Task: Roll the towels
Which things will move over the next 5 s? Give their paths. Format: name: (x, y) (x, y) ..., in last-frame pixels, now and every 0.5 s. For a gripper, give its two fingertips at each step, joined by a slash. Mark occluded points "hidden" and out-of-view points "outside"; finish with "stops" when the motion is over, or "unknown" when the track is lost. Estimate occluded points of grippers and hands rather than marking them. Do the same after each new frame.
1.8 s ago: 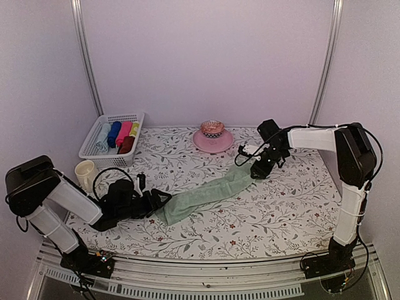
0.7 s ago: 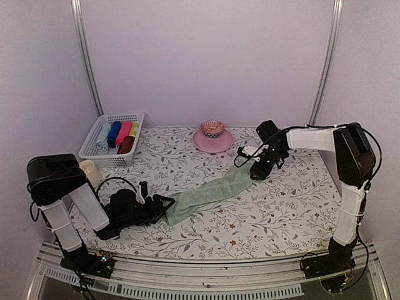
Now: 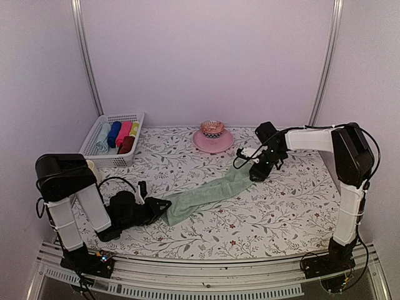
robot's left gripper: (170, 204)/(171, 203) (175, 196)/(175, 196) (185, 203)/(185, 203) (183, 207)/(183, 207) (183, 210)/(183, 210) (181, 211)/(182, 213) (172, 196)/(182, 212) (163, 190)/(171, 204) (172, 199)/(177, 210) (176, 201)/(178, 208) (177, 203)/(179, 209)
robot's right gripper: (251, 180)/(257, 170) (248, 178)/(255, 165) (228, 185)/(220, 162) (208, 206)/(198, 187) (200, 203)/(196, 195) (195, 199)/(195, 199) (197, 199)/(196, 198) (195, 202)/(195, 202) stops

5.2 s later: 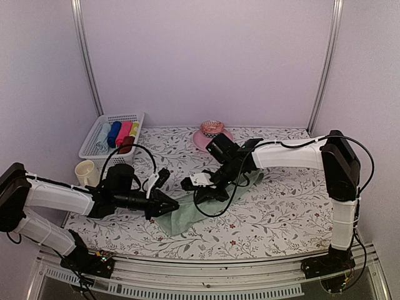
green panda towel: (207, 201) (207, 201) (207, 201) (200, 194) (190, 184) (192, 185) (190, 185) (189, 180) (193, 174) (190, 183) (187, 188)
robot's left gripper: (178, 205)/(178, 207) (177, 205)/(178, 208) (177, 205)/(178, 207) (172, 198)/(172, 198) (144, 171)/(144, 171) (141, 173)/(141, 173) (138, 174)/(138, 174) (136, 171)/(136, 171) (138, 149)/(138, 149) (131, 174)/(131, 174) (128, 177)/(128, 177)
robot's right gripper: (195, 203)/(195, 203) (195, 202)/(195, 201) (195, 201)/(195, 201) (198, 206)/(193, 192) (234, 163)/(237, 147) (250, 196)/(253, 179) (252, 187)/(255, 180) (260, 175)/(260, 174) (274, 149)/(274, 148) (251, 178)/(251, 177) (237, 175)/(239, 168)

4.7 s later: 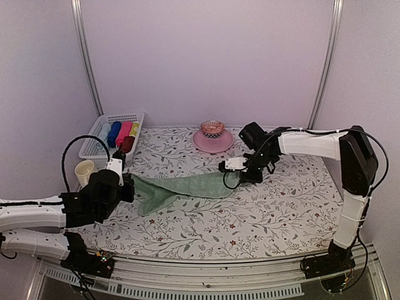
green panda towel: (187, 187) (187, 188) (187, 188) (187, 188) (188, 188) (197, 166) (207, 176) (217, 188) (218, 183) (218, 182) (219, 178)
robot's left gripper: (129, 176)/(129, 176) (128, 176)/(128, 176) (129, 176)/(129, 176) (129, 176)/(129, 176) (130, 177)/(130, 177) (126, 147)/(126, 147) (138, 143)/(138, 143) (160, 165)/(160, 165) (160, 158)/(160, 158) (159, 155)/(159, 155) (159, 151)/(159, 151)
robot's right gripper: (241, 182)/(241, 178) (236, 179)/(238, 173) (236, 187)/(236, 182) (240, 182)/(241, 178) (241, 181)/(241, 181) (272, 142)/(272, 141) (288, 132)/(288, 132) (272, 156)/(272, 156) (272, 153)/(272, 153) (277, 153)/(277, 153) (277, 149)/(277, 148)

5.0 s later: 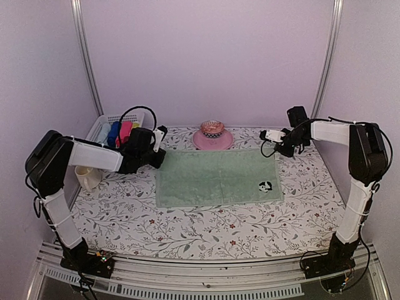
green panda towel: (219, 178) (217, 183) (217, 187) (218, 190) (219, 192) (220, 193) (220, 193) (220, 193) (222, 190) stops
robot's left gripper: (159, 151)/(159, 151) (163, 153)/(163, 153) (158, 165)/(158, 165) (156, 184)/(156, 184) (158, 194)/(160, 195) (151, 192)/(163, 200) (146, 179)/(157, 185) (159, 182)/(160, 182) (161, 187)/(161, 187) (155, 183)/(168, 190) (155, 176)/(175, 188)
robot's right gripper: (277, 149)/(277, 148) (282, 159)/(282, 159) (286, 179)/(286, 178) (287, 191)/(286, 190) (286, 195)/(286, 194) (289, 205)/(287, 196) (279, 178)/(280, 172) (274, 181)/(274, 180) (273, 176)/(274, 175) (276, 169)/(282, 162) (279, 178)/(287, 173)

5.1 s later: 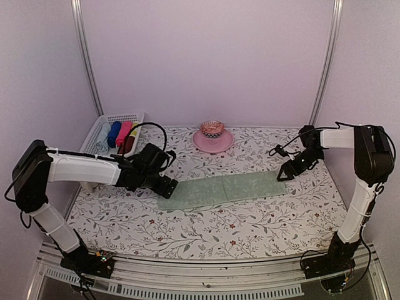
green panda towel: (223, 189) (223, 189) (227, 188) (255, 181) (242, 184) (237, 185) (235, 186) (234, 186) stops
robot's left gripper: (155, 175)/(174, 188) (151, 172)/(172, 185) (149, 170)/(170, 183) (148, 171)/(169, 183) (147, 173)/(168, 185) (147, 176)/(168, 188) (147, 178)/(168, 190) (148, 179)/(169, 192) (149, 181)/(169, 193) stops
robot's right gripper: (278, 179)/(286, 174) (271, 183)/(278, 179) (275, 179)/(275, 179) (301, 158)/(301, 158) (261, 160)/(261, 160) (240, 171)/(240, 171) (233, 169)/(233, 169) (227, 177)/(228, 177) (224, 181)/(224, 181) (218, 183)/(218, 182) (216, 184)/(217, 181)

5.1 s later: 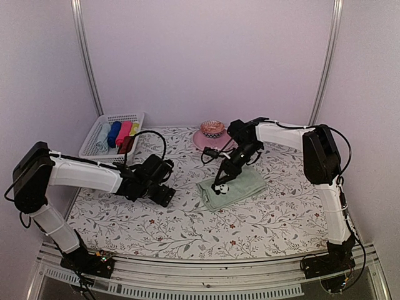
robot's left gripper: (150, 183)/(170, 195) (179, 168)/(198, 177) (208, 176)/(213, 179) (204, 182)/(208, 184) (198, 168)/(210, 175) (216, 187)/(224, 193) (212, 199)/(217, 203) (202, 201)/(213, 209) (204, 172)/(214, 180) (201, 184)/(208, 189) (199, 178)/(211, 186)
robot's right gripper: (216, 184)/(217, 181) (233, 174)/(233, 173) (255, 185)/(255, 185) (260, 190)/(261, 189) (255, 156)/(255, 156) (247, 165)/(247, 164) (248, 175)/(249, 175) (249, 175)/(249, 174) (256, 169)/(257, 169) (263, 188)/(263, 188) (263, 183)/(264, 182)

